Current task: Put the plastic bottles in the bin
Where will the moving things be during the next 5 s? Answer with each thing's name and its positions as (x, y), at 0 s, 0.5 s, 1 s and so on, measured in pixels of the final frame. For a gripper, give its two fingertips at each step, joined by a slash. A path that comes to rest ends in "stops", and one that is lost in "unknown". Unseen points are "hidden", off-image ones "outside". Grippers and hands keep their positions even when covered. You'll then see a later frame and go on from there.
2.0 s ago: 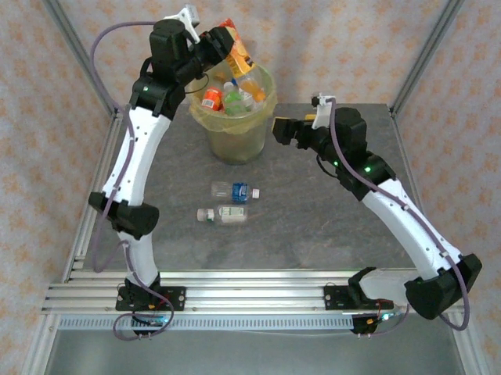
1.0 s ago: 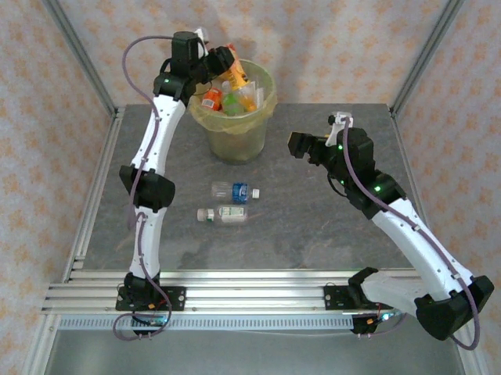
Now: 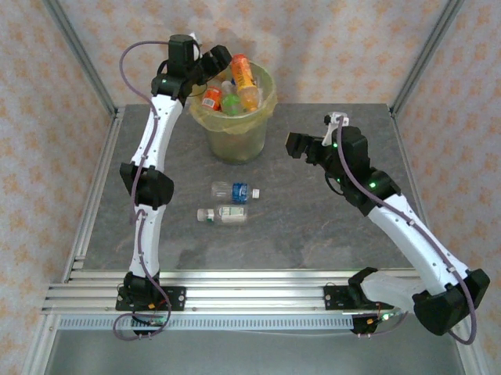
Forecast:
left gripper: (207, 55)/(229, 62) (212, 56)/(235, 62) (217, 57)/(240, 62) (219, 54)/(243, 57) (212, 41)/(237, 41) (181, 78)/(211, 76) (178, 146)/(207, 151) (199, 196)/(220, 209) (218, 198)/(232, 220) (226, 198)/(230, 224) (229, 202)/(223, 226)
right gripper: (289, 135)/(323, 139) (286, 132)/(320, 136) (283, 130)/(317, 133) (282, 128)/(315, 131) (282, 128)/(316, 132) (287, 133)/(320, 136) (291, 141)/(321, 142) (292, 148)/(319, 147) (290, 153)/(317, 150) (290, 157)/(315, 152) (290, 157)/(315, 152)

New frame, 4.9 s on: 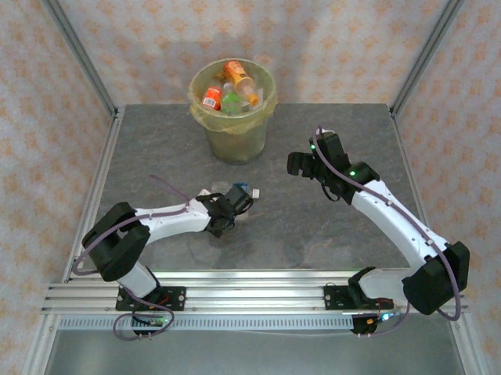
clear bottle with white label: (224, 213) (221, 215) (204, 205) (184, 150) (194, 86) (209, 78) (211, 83) (213, 88) (213, 89) stops
left gripper: (229, 201)/(225, 226) (228, 206)/(218, 226) (213, 195)/(210, 212) (188, 146)/(204, 155) (188, 90)/(211, 91) (201, 81)/(223, 80) (204, 83)/(226, 83) stops

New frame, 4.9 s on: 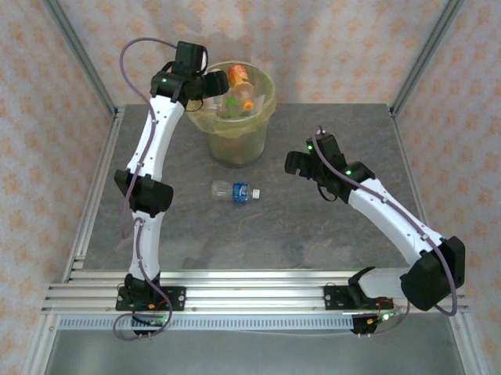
clear bottle with blue label: (235, 191) (235, 191) (235, 191) (235, 191) (235, 191) (234, 191) (233, 191) (233, 191) (234, 193) (241, 159) (250, 102)
left gripper: (204, 84)/(226, 84) (199, 82)/(225, 80) (194, 85)/(221, 83) (168, 100)/(197, 96) (152, 130)/(179, 128) (154, 160)/(176, 166) (159, 160)/(180, 168) (160, 159)/(182, 170) (160, 159)/(181, 170) (157, 158)/(178, 166) (153, 155)/(175, 160)
right gripper: (287, 160)/(311, 147) (286, 160)/(311, 147) (283, 160)/(306, 146) (266, 172)/(288, 150) (251, 183)/(270, 155) (239, 192)/(255, 162) (233, 203)/(246, 172) (228, 204)/(237, 174) (227, 202)/(236, 181) (232, 170)/(247, 156) (240, 115)/(262, 105)

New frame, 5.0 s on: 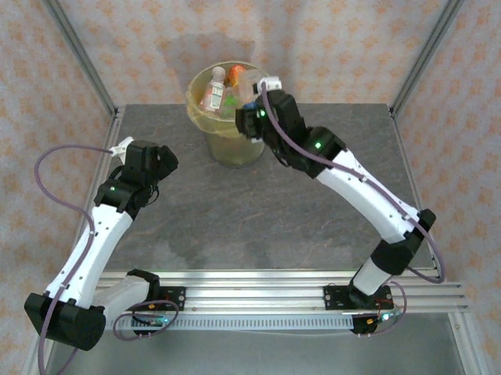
orange-label bottle: (241, 85) (241, 86) (241, 86) (240, 87) (240, 88) (240, 88) (239, 87) (235, 86) (232, 84) stops
clear bottle with blue label: (250, 102) hidden hidden hidden hidden hidden (261, 84) (256, 87) (251, 90) (247, 92) (247, 92)
right gripper: (240, 115)/(262, 105) (243, 105)/(266, 98) (246, 96)/(270, 90) (249, 86)/(273, 82) (240, 83)/(278, 83) (240, 82)/(284, 82) (243, 77)/(285, 80) (240, 80)/(282, 80) (237, 83)/(278, 80) (239, 88)/(280, 84) (261, 101)/(305, 100)

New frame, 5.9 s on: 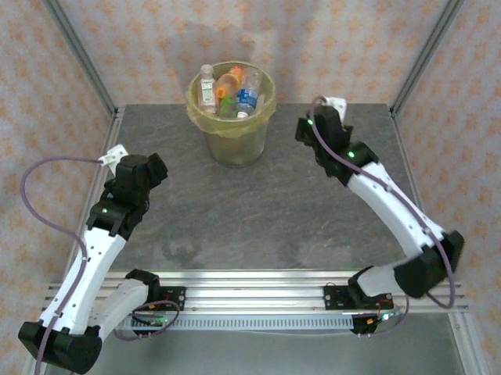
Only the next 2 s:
left gripper: (135, 166)/(159, 158) (135, 179)/(168, 170) (139, 187)/(179, 180) (138, 183)/(176, 175) (138, 181)/(176, 173)
right gripper: (300, 124)/(348, 129) (320, 155)/(366, 161) (337, 177)/(380, 186) (335, 170)/(374, 178) (333, 173)/(372, 182)

